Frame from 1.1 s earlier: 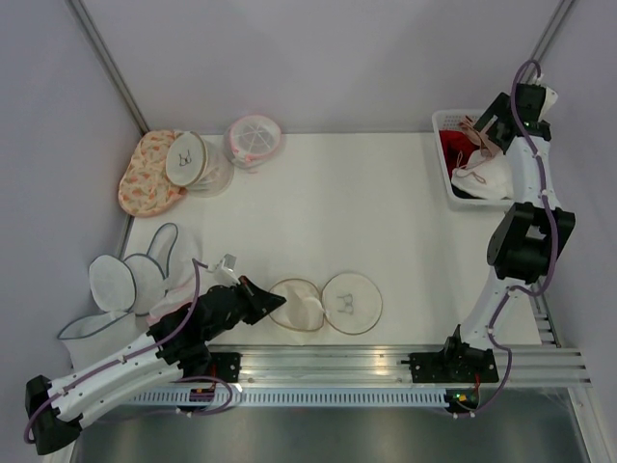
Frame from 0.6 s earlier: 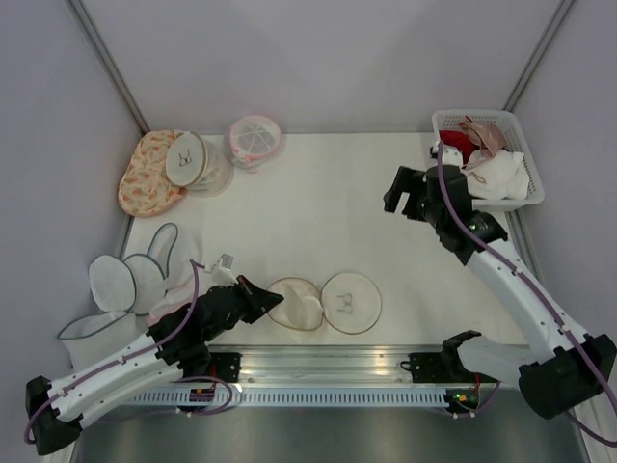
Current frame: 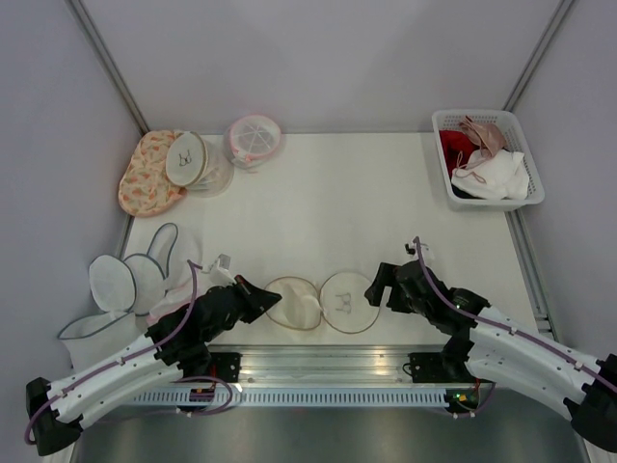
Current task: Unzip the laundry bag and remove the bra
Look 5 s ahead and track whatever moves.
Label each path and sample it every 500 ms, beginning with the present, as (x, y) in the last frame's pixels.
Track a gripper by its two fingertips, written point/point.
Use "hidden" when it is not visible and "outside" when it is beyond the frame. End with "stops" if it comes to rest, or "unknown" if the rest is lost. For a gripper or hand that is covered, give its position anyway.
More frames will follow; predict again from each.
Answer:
beige round mesh laundry bag: (323, 303) (323, 304) (323, 301) (355, 268) hidden hidden (295, 287) (297, 288) (296, 290) (282, 277) (225, 261)
robot's left gripper: (279, 295)/(279, 295) (279, 298)/(279, 298) (279, 299)/(279, 299) (270, 293)/(288, 281) (256, 294)/(274, 281) (247, 296)/(265, 281) (250, 293)/(267, 278) (275, 302)/(301, 286) (285, 309)/(291, 305) (261, 292)/(261, 292) (196, 279)/(196, 279)
robot's right gripper: (366, 293)/(395, 298) (362, 300)/(379, 305) (379, 298)/(379, 298) (408, 246)/(408, 246) (362, 233)/(362, 233) (303, 290)/(308, 282) (302, 310)/(319, 288) (344, 287)/(370, 275) (356, 286)/(381, 277) (362, 286)/(384, 278) (369, 284)/(390, 277)

